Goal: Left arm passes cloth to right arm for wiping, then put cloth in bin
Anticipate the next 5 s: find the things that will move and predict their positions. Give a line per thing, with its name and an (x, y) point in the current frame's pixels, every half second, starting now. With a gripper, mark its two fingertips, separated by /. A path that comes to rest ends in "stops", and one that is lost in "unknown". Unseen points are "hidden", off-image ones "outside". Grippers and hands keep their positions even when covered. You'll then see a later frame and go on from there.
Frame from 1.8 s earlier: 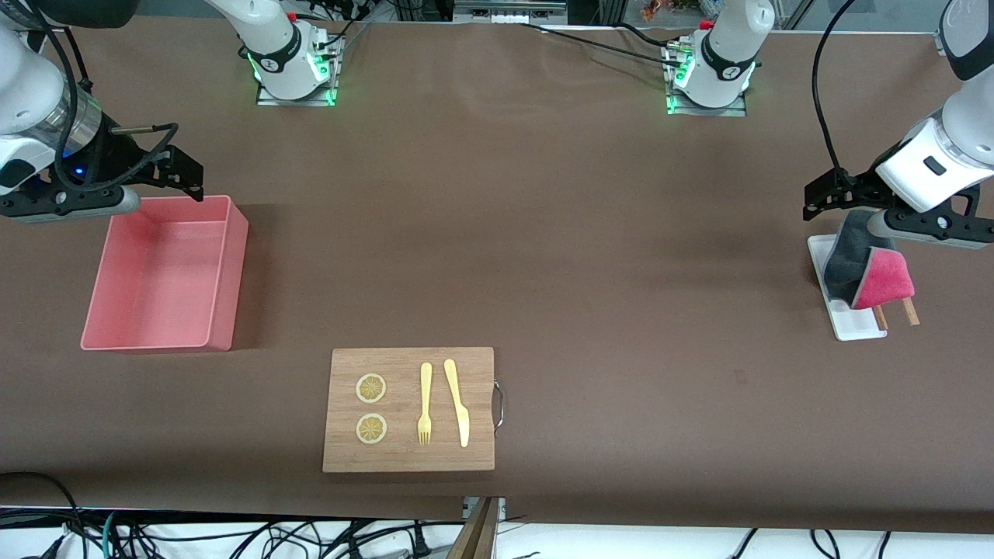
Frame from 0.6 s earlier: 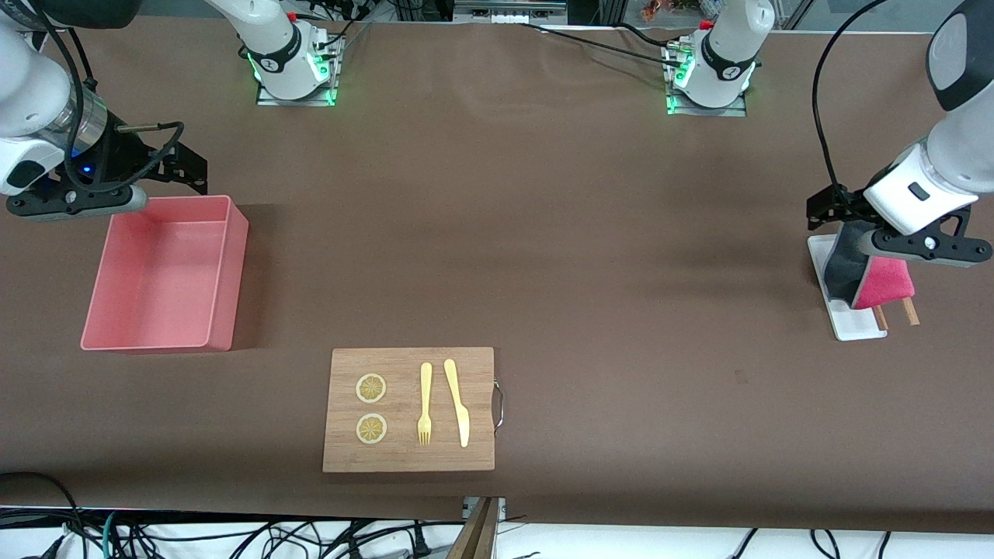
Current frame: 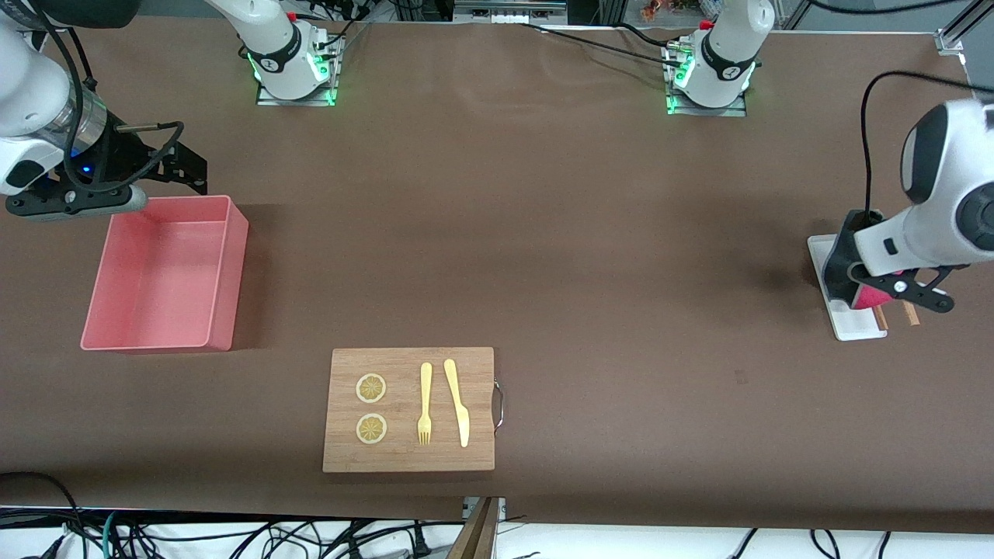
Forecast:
grey and pink cloth: (867, 264) (867, 264) (867, 264) (868, 261) (845, 250) (818, 238) (735, 234) (590, 210) (513, 214) (505, 214) (497, 214)
robot's left gripper: (867, 233)/(926, 254) (866, 261)/(915, 285) (862, 262)/(898, 282) (862, 264)/(881, 275) (879, 269)/(880, 269) (859, 231)/(861, 232) (748, 208)/(749, 209) (607, 184)/(608, 185) (527, 186)/(528, 187) (514, 189)/(515, 190) (515, 191)/(516, 192)
robot's right gripper: (140, 196)/(202, 190) (140, 196)/(202, 190) (140, 196)/(202, 190) (140, 196)/(202, 190) (140, 196)/(202, 190) (139, 196)/(201, 190) (139, 196)/(201, 190) (138, 197)/(200, 191) (140, 201)/(201, 189) (231, 202)/(272, 158) (407, 202)/(433, 149)

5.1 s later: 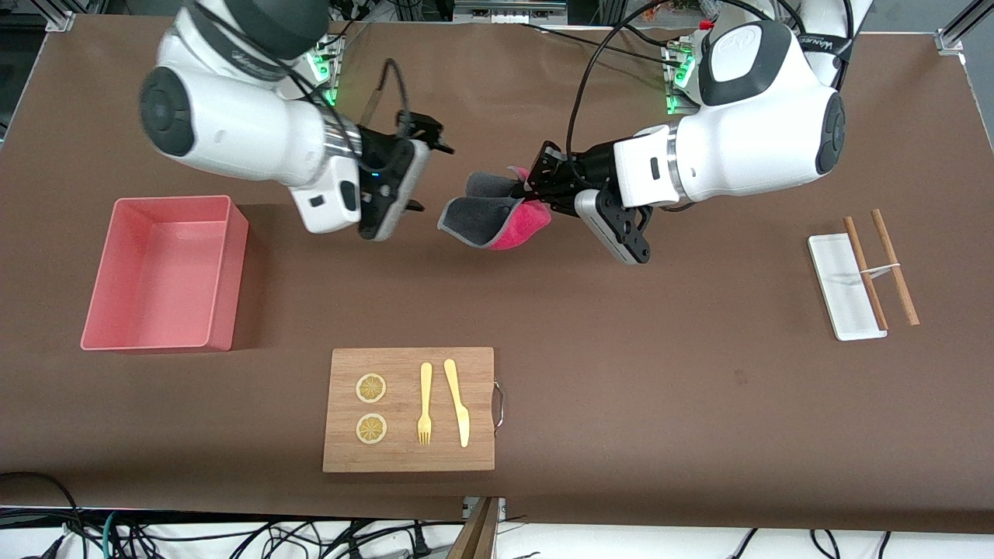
grey and pink cloth: (495, 214) (498, 214) (500, 214) (502, 213) (500, 213) (463, 246) (416, 267) (315, 287) (285, 280) (298, 291) (318, 299)
robot's left gripper: (515, 191)/(516, 192) (515, 192)/(516, 193) (515, 192)/(516, 193) (515, 192)/(516, 193) (515, 192)/(516, 193) (511, 191)/(517, 197) (542, 192)/(578, 225) (725, 227)/(779, 259) (809, 201)/(870, 227) (809, 209)/(870, 230) (807, 210)/(868, 230)
robot's right gripper: (422, 206)/(449, 154) (458, 239)/(488, 189) (456, 246)/(486, 196) (469, 234)/(481, 213) (463, 230)/(464, 229) (440, 231)/(440, 230) (388, 245)/(388, 244) (276, 255)/(277, 254) (246, 237)/(247, 237) (261, 264)/(262, 263) (301, 276)/(302, 276)

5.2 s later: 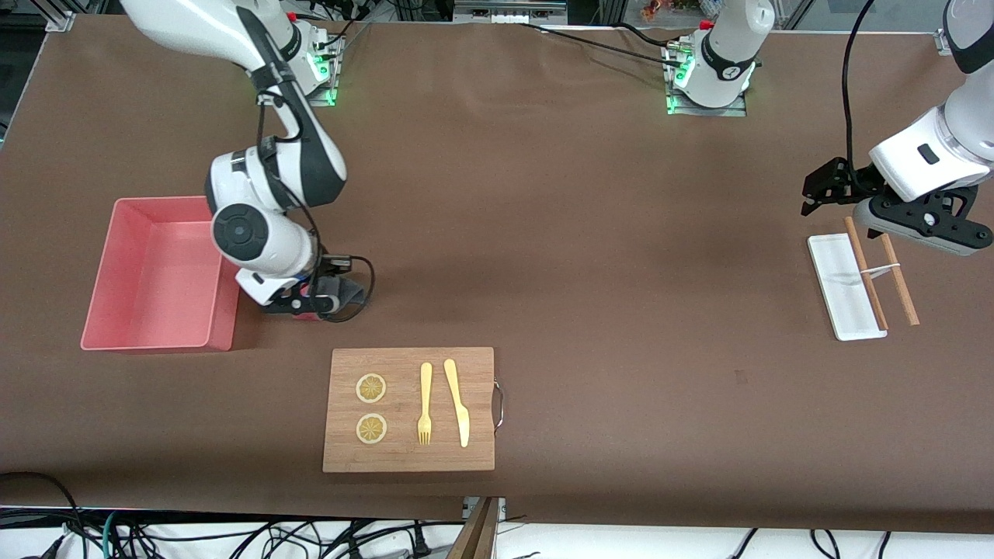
grey and pink cloth: (328, 297) (380, 288) (440, 272) (416, 284) (365, 298) (314, 306) (261, 292) (176, 246) (122, 238) (183, 287) (183, 284)
robot's right gripper: (331, 271)/(332, 271) (393, 255)/(394, 255) (440, 242)/(441, 242) (392, 259)/(392, 259) (322, 277)/(323, 277) (268, 283)/(268, 283) (221, 255)/(222, 255) (127, 202)/(128, 202) (66, 189)/(67, 188) (43, 195)/(86, 186) (63, 196)/(128, 186)

